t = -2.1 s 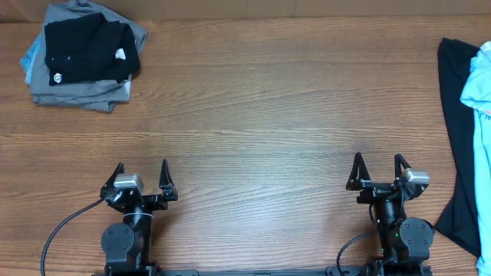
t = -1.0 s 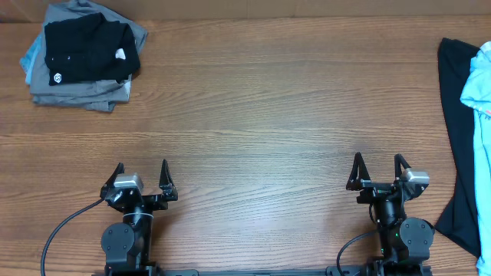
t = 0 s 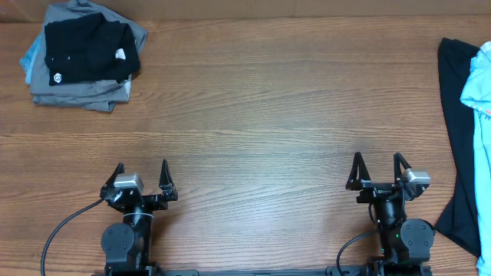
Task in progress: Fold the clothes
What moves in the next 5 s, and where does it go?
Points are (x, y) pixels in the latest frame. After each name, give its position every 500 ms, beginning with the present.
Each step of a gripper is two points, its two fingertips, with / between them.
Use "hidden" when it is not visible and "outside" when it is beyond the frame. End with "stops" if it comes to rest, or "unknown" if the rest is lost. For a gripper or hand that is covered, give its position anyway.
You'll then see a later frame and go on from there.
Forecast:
robot's right gripper: (357, 154)/(395, 155) (348, 156)/(378, 152) (365, 164)/(387, 145) (391, 97)/(429, 96) (434, 5)/(477, 27) (481, 47)/outside outside outside outside outside outside

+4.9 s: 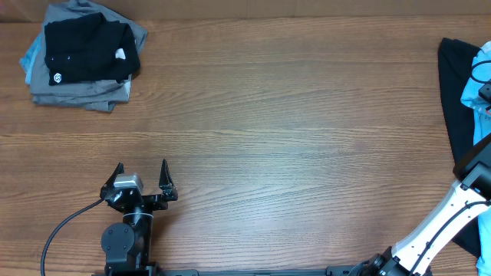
light blue shirt: (483, 130) (483, 130) (408, 124) (333, 117) (301, 114) stops
black garment: (466, 144) (466, 144) (430, 122) (393, 99) (379, 90) stops
robot's left gripper: (123, 165)/(163, 161) (123, 165)/(163, 161) (123, 165)/(163, 161) (123, 165)/(163, 161) (123, 165)/(163, 161) (123, 165)/(163, 161) (122, 164)/(163, 160) (139, 151)/(181, 160) (161, 102)/(196, 112) (207, 105)/(240, 110) (219, 122)/(226, 122)
robot's right gripper: outside (476, 66)/(476, 66) (354, 28)/(354, 28) (201, 65)/(202, 65) (196, 90)/(223, 84) (363, 38)/(393, 54) (352, 74)/(372, 87) (353, 74)/(375, 88) (352, 76)/(375, 91) (351, 81)/(373, 94) (356, 92)/(364, 97)

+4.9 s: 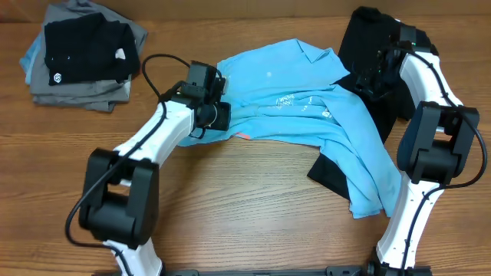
light blue shirt: (298, 114) (298, 114) (268, 113) (255, 112) (242, 114) stops
black garment: (379, 90) (379, 90) (399, 92) (433, 103) (438, 114) (440, 113) (440, 113) (447, 113) (466, 100) (466, 122) (463, 151)
robot's left gripper: (217, 118)/(228, 119) (218, 126)/(218, 126) (175, 128)/(175, 128) (165, 130)/(167, 129) (147, 133)/(178, 123) stops
robot's right gripper: (355, 91)/(365, 97) (362, 96)/(362, 97) (411, 109)/(411, 109) (489, 104)/(489, 105) (446, 79)/(471, 109) (367, 101)/(400, 118) (367, 128)/(394, 141) (390, 141)/(391, 142) (487, 153)/(488, 154) outside outside

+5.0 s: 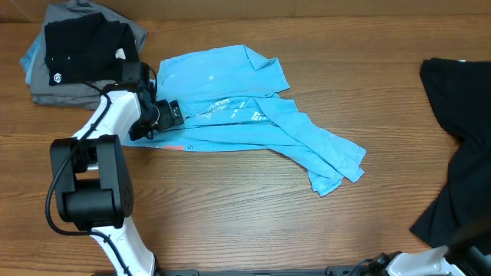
black garment: (463, 151) (463, 151) (463, 151) (466, 146) (468, 142) stops
robot's left gripper: (148, 134)/(179, 122) (149, 135)/(180, 122) (150, 135)/(180, 123) (150, 135)/(180, 123) (151, 137)/(182, 126) (153, 136)/(183, 124) (154, 136)/(184, 124) (155, 136)/(185, 124) (164, 136)/(182, 128) (181, 140)/(183, 140) (153, 145)/(188, 134)
robot's right gripper: outside (435, 159)/(435, 159) (435, 185)/(435, 185) (447, 203)/(447, 203) (487, 243)/(487, 243) (488, 121)/(487, 150) (359, 124)/(389, 147) (348, 165)/(369, 179) (354, 176)/(354, 176) (379, 135)/(379, 135) (411, 96)/(426, 110)

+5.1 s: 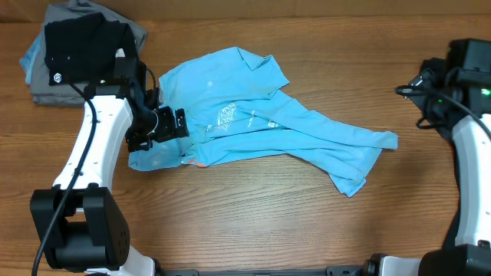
robot's left gripper: (153, 145)/(187, 134) (153, 147)/(187, 135) (153, 159)/(188, 147) (156, 146)/(188, 134) (157, 134)/(183, 122) (151, 145)/(183, 131) (137, 149)/(169, 132) stops
robot's right gripper: (412, 92)/(440, 120) (373, 99)/(404, 123) (359, 98)/(391, 120) (360, 97)/(391, 118) (351, 117)/(382, 137) (349, 123)/(379, 143) stops

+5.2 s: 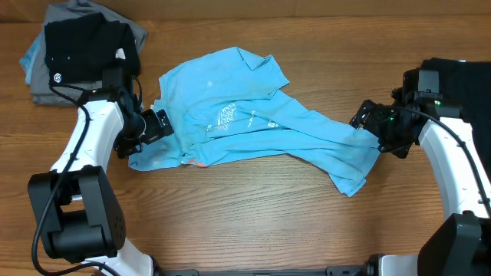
robot's left gripper: (137, 150)/(169, 133) (137, 150)/(169, 133) (137, 150)/(169, 133) (137, 151)/(169, 134) (137, 151)/(169, 134) (137, 152)/(169, 135) (137, 152)/(169, 135) (138, 156)/(171, 141) (126, 160)/(157, 149) (129, 143)/(155, 133) (142, 143)/(167, 133)
robot's right gripper: (351, 123)/(382, 143) (351, 123)/(382, 143) (351, 123)/(382, 143) (351, 123)/(382, 143) (351, 123)/(382, 143) (351, 123)/(382, 143) (351, 123)/(382, 143) (351, 121)/(382, 141) (351, 80)/(379, 98) (332, 94)/(354, 112) (333, 106)/(357, 126)

